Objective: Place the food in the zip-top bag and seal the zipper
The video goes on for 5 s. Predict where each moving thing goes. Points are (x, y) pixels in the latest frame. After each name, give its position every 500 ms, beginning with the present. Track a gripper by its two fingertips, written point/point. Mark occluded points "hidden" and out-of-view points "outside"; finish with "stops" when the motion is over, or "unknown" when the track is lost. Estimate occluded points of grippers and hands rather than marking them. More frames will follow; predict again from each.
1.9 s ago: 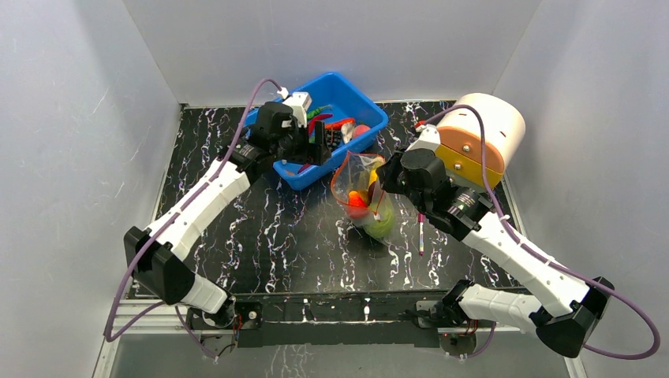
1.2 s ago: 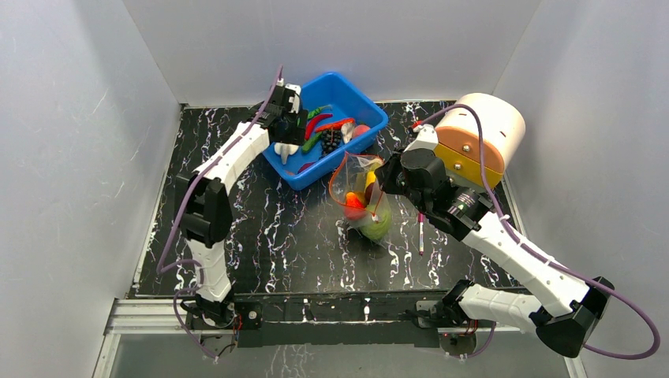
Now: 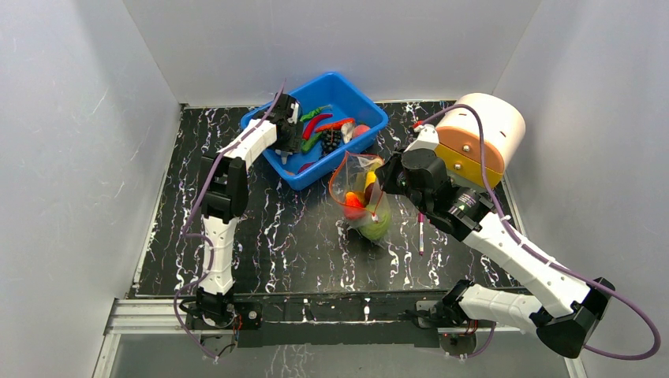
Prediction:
white toy garlic: (285, 150) (288, 150) (291, 148) (292, 141) (292, 130) (304, 137) (320, 148) (335, 157) (342, 166) (349, 175) (352, 185)
robot's left gripper: (278, 149)/(294, 152) (285, 152)/(291, 153) (287, 152)/(291, 153) (288, 143)/(292, 143) (288, 134)/(293, 135) (300, 148)/(303, 148) (312, 154)/(315, 153) (337, 169)/(339, 169) (340, 180)/(342, 179) (343, 182)/(346, 182) (341, 175)/(353, 174)
robot's right gripper: (378, 170)/(378, 170) (378, 170)/(378, 170) (377, 170)/(377, 170) (377, 170)/(377, 170) (375, 171)/(375, 171) (365, 172)/(365, 172) stops

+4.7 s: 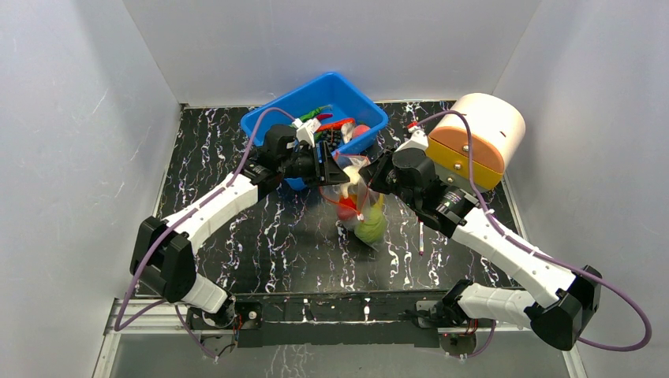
white toy garlic: (351, 179) (352, 189) (354, 196) (355, 195) (353, 194) (354, 194) (355, 194) (356, 194) stops
robot's left gripper: (341, 182)/(349, 180) (341, 172)/(353, 171) (327, 148)/(344, 150) (299, 130)/(311, 130) (300, 133)/(309, 133) (301, 132)/(310, 133) (305, 135)/(308, 135) (306, 136)/(306, 136) (302, 136)/(313, 137) (308, 136)/(312, 137) (304, 141)/(308, 141)
robot's right gripper: (361, 170)/(361, 170) (368, 172)/(368, 172) (375, 173)/(375, 173) (376, 172)/(376, 172) (374, 170)/(374, 170) (375, 169)/(375, 169) (376, 170)/(376, 170) (378, 170)/(378, 170) stops

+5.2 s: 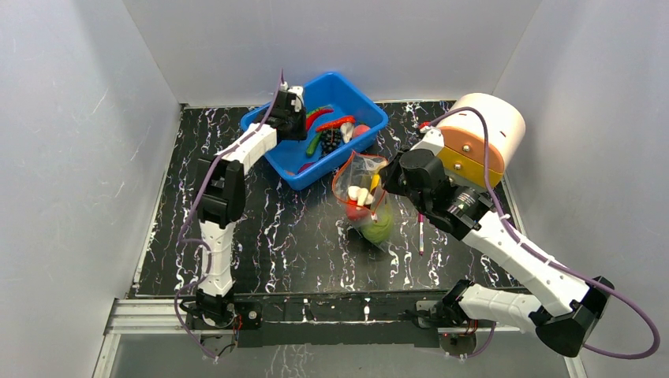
clear zip-top bag with toy food: (365, 198) (367, 191) (367, 184) (363, 184) (361, 183) (361, 186) (355, 193) (341, 194) (336, 198) (332, 204) (334, 208)
white toy garlic: (360, 195) (364, 188) (362, 182) (357, 181) (356, 179) (355, 182) (347, 187) (333, 190) (325, 201) (320, 211) (323, 214)
long red chili pepper: (316, 116) (316, 110) (323, 129) (328, 151) (335, 162) (346, 166) (348, 172) (347, 185) (339, 192) (331, 199) (332, 202)
robot's left gripper: (303, 135)/(306, 135) (301, 130)/(304, 131) (299, 152)/(302, 153) (307, 173)/(310, 174) (311, 181)/(314, 182) (328, 177)/(331, 179) (336, 172)/(347, 176) (319, 158)/(336, 165) (326, 197)/(329, 216) (327, 225)/(327, 232) (328, 223)/(329, 236)
robot's right gripper: (382, 170)/(382, 170) (385, 163)/(385, 163) (381, 154)/(381, 154) (377, 150)/(377, 150) (376, 148)/(376, 148) (358, 150)/(358, 150) (351, 157)/(351, 157) (354, 156)/(354, 156) (342, 165)/(342, 165) (327, 179)/(327, 179) (325, 181)/(325, 181)

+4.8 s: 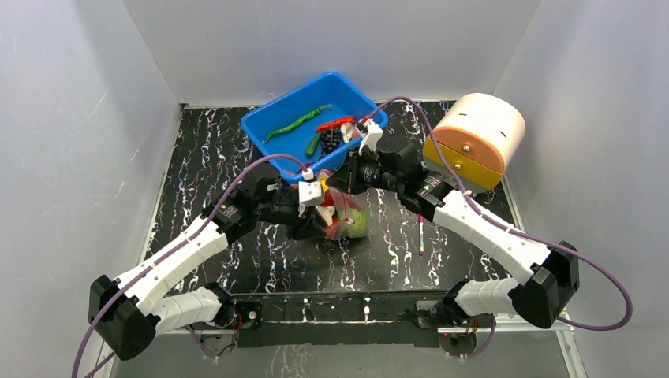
white toy garlic: (324, 214) (320, 213) (322, 208) (322, 207) (320, 211) (318, 216) (314, 221) stops
robot's left gripper: (327, 227)/(328, 233) (330, 228)/(330, 230) (331, 224)/(331, 224) (332, 215)/(332, 215) (334, 211)/(334, 211) (334, 209)/(336, 215) (343, 198)/(342, 219) (348, 207)/(344, 225) (351, 214)/(349, 223) (351, 217)/(349, 223) (352, 221)/(351, 223)
robot's right gripper: (326, 181)/(326, 181) (325, 181)/(325, 181) (343, 195)/(355, 186) (355, 226)/(365, 202) (350, 218)/(355, 206) (350, 211)/(350, 211) (348, 221)/(348, 221) stops

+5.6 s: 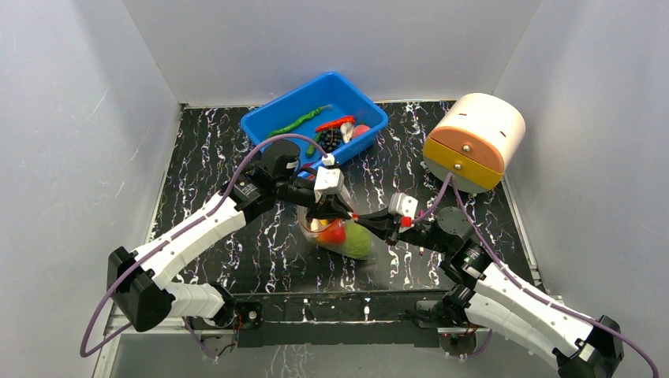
clear zip-top bag with toy food: (334, 218) (334, 219) (332, 219) (334, 219) (339, 220) (338, 223) (338, 223) (338, 223) (335, 227) (329, 235) (329, 230)
white toy garlic: (317, 224) (316, 225) (315, 228) (315, 228) (318, 228) (316, 229) (316, 230) (316, 230) (315, 236) (313, 249) (315, 248)
long red chili pepper: (337, 214) (336, 215) (334, 216) (336, 216) (340, 217) (339, 218) (339, 219) (339, 219) (336, 222) (330, 228) (329, 221)
robot's right gripper: (355, 218)/(355, 218) (355, 221)/(356, 219) (347, 222)/(349, 214) (344, 213)/(344, 213) (357, 213)/(357, 213) (351, 223)/(353, 215) (346, 219)/(348, 210) (344, 218)/(345, 214) (344, 218)/(344, 218) (352, 210)/(352, 210) (359, 205)/(359, 205)

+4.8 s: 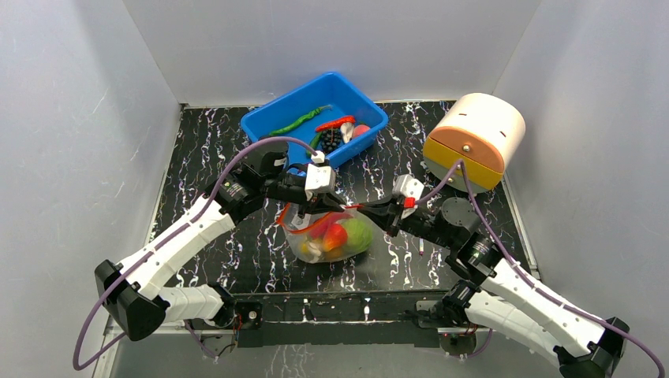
clear zip-top bag with toy food: (327, 231) (331, 230) (336, 227) (346, 223) (349, 232) (347, 243) (346, 242) (337, 221) (334, 216) (332, 213) (337, 216)
white toy garlic: (316, 249) (315, 247) (317, 244) (329, 241) (329, 247) (323, 256) (322, 252) (312, 237) (309, 232) (307, 230) (314, 235)
long red chili pepper: (328, 221) (329, 221) (332, 219) (341, 216) (342, 222) (338, 233) (338, 234) (327, 216) stops
robot's left gripper: (344, 208)/(344, 208) (338, 208)/(338, 208) (331, 211)/(331, 211) (322, 213)/(322, 213) (309, 221)/(309, 221) (307, 241)/(307, 241) (315, 211)/(315, 211) (288, 192)/(301, 196) (273, 182)/(303, 188) (282, 198)/(306, 204) (317, 219)/(324, 221)
robot's right gripper: (358, 206)/(358, 206) (369, 197)/(369, 197) (383, 190)/(383, 190) (395, 184)/(395, 184) (411, 183)/(411, 183) (432, 184)/(432, 184) (419, 185)/(423, 184) (405, 191)/(427, 187) (388, 190)/(419, 186) (374, 191)/(399, 186) (368, 195)/(392, 190)

